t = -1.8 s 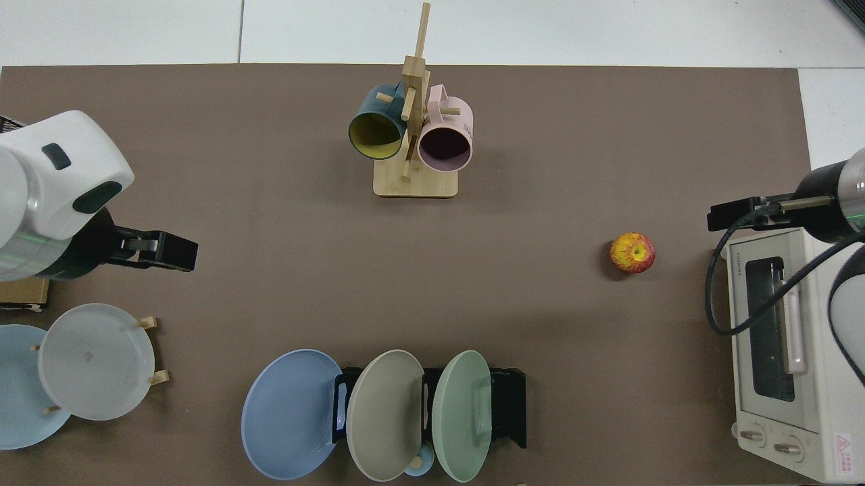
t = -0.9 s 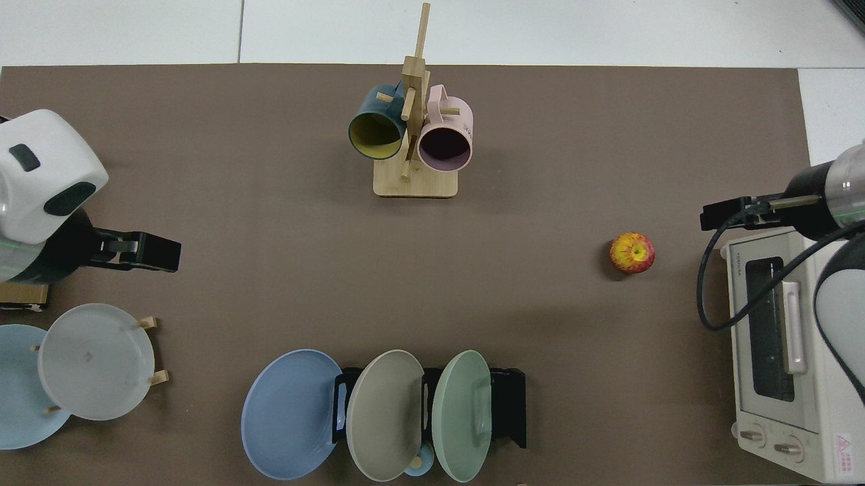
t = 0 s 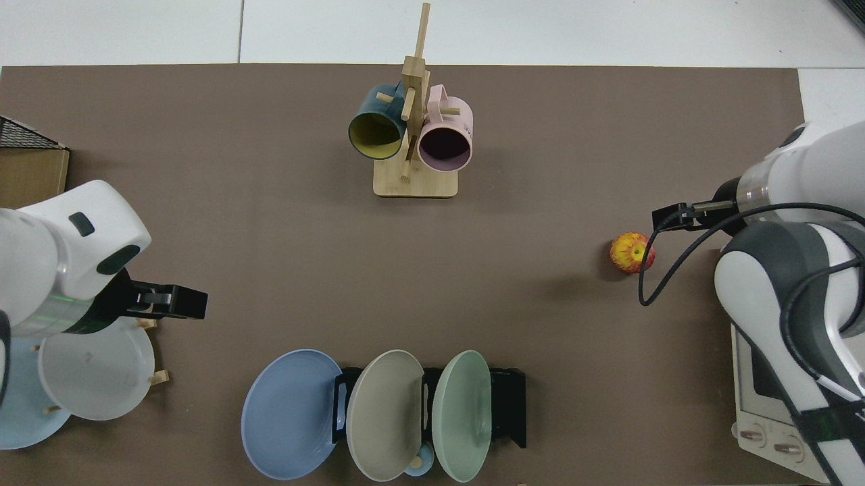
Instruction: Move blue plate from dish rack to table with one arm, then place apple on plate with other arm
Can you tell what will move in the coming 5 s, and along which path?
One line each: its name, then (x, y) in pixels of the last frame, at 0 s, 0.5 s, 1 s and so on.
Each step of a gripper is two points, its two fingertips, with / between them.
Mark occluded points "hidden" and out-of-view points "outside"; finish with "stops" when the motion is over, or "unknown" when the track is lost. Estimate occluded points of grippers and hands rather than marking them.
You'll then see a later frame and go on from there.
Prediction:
blue plate: (292, 413) (292, 413) (292, 413) (292, 413) (304, 415) (301, 400) (286, 347) (292, 296) (341, 284) (376, 279) (383, 279)
red-yellow apple: (631, 252) (631, 252) (631, 252) (631, 252) (632, 251) (640, 241) (660, 227) (692, 222) (704, 227) (693, 231) (656, 239)
robot's left gripper: (194, 310)/(118, 306) (255, 376)/(194, 371) (279, 409)/(223, 406) (303, 419)/(247, 414) (298, 417)/(273, 414) (279, 400)/(270, 399) (240, 357)/(230, 357) (247, 293)/(238, 294) (315, 280)/(307, 281) (353, 284)/(340, 286) (329, 267)/(281, 265)
robot's right gripper: (714, 224)/(657, 227) (670, 224)/(620, 228) (653, 235)/(606, 239) (650, 249)/(604, 254) (644, 253)/(608, 257) (647, 244)/(610, 249) (669, 224)/(628, 228) (707, 221)/(660, 226) (722, 229)/(673, 234) (713, 231)/(664, 237) (673, 236)/(625, 244)

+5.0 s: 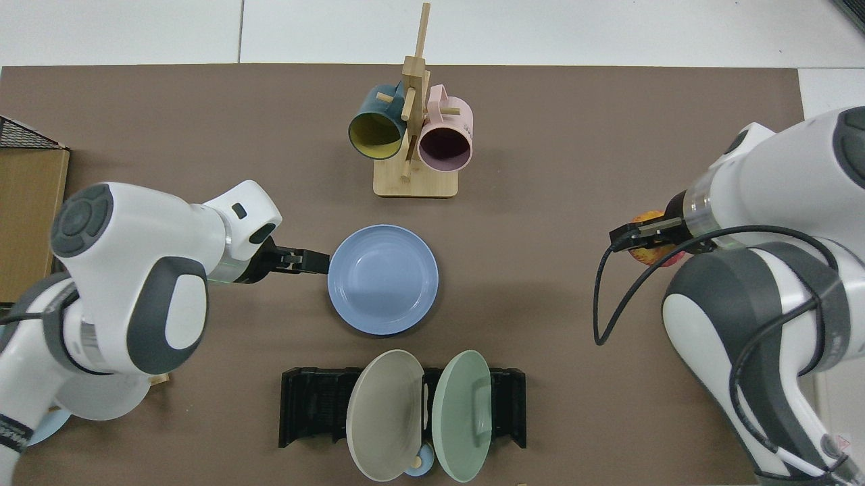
red-yellow apple: (655, 239) (609, 251) (547, 260) (468, 263) hidden hidden hidden (381, 285) stops
robot's left gripper: (327, 267)/(280, 265) (239, 265)/(175, 254) (193, 247)/(119, 234) (185, 247)/(109, 235) (173, 257)/(96, 252) stops
robot's right gripper: (673, 236)/(624, 244) (617, 250)/(568, 259) (550, 264)/(501, 270) (469, 254)/(424, 257) (421, 267)/(380, 267) (399, 279)/(360, 279) (403, 286)/(365, 284) (412, 278)/(363, 273) (447, 232)/(390, 224) (580, 175)/(519, 177) (730, 140)/(665, 146)

